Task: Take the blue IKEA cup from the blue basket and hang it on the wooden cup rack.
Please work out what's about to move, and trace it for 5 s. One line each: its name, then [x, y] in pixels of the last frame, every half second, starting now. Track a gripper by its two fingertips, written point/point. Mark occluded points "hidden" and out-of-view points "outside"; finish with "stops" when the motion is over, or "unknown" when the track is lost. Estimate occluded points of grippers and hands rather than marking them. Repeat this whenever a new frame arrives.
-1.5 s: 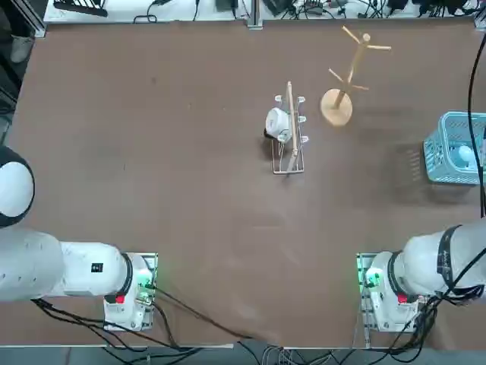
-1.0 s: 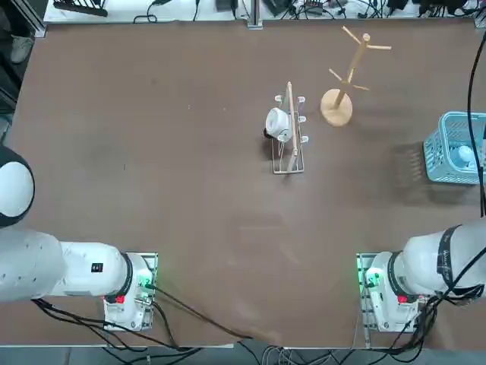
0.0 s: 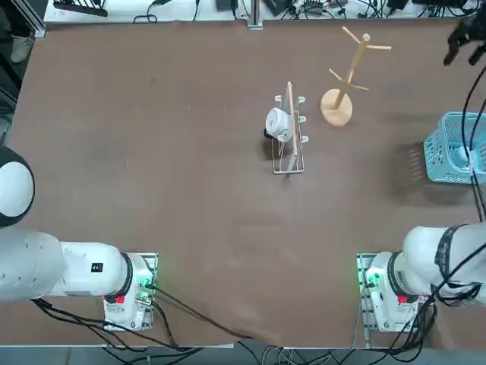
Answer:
light blue cup: [462, 157] [462, 157] [462, 157] [462, 157] [462, 157] [462, 157] [462, 157] [462, 157] [462, 157] [465, 149] [472, 132]
right gripper: [446, 64]/[471, 64] [453, 97]/[475, 98] [460, 129]/[479, 131] [457, 149]/[474, 151] [453, 156]/[471, 158] [454, 157]/[470, 159] [455, 158]/[468, 160] [456, 160]/[465, 161] [456, 160]/[465, 161] [461, 151]/[469, 152] [471, 132]/[477, 134]

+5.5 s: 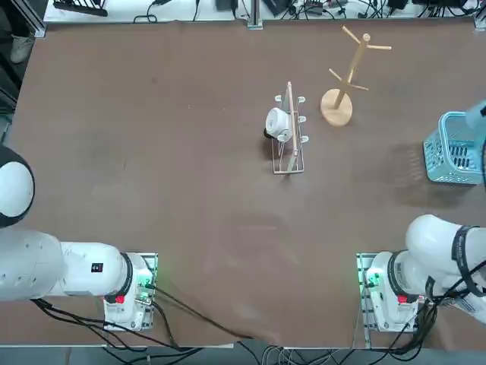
light blue cup: [478, 116] [464, 64] [440, 33] [416, 24] [401, 29] [396, 33] [392, 35] [386, 39] [381, 50] [379, 56] [379, 56]
right gripper: [481, 113]/[484, 116] [469, 59]/[474, 62] [446, 28]/[450, 32] [422, 20]/[426, 23] [407, 25]/[410, 28] [402, 27]/[405, 30] [398, 30]/[401, 33] [392, 31]/[395, 34] [391, 31]/[394, 35] [393, 27]/[396, 32] [416, 14]/[419, 18]

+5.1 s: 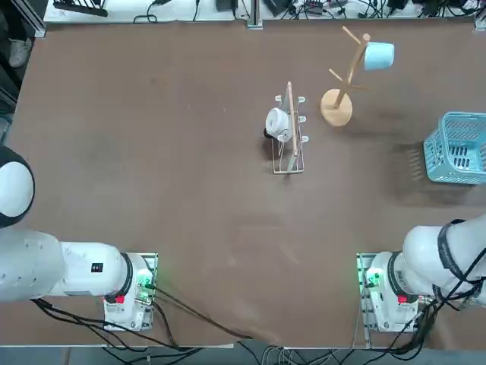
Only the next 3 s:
right gripper: [422, 11]/[425, 14] [433, 13]/[447, 13] [440, 17]/[461, 14] outside outside outside outside

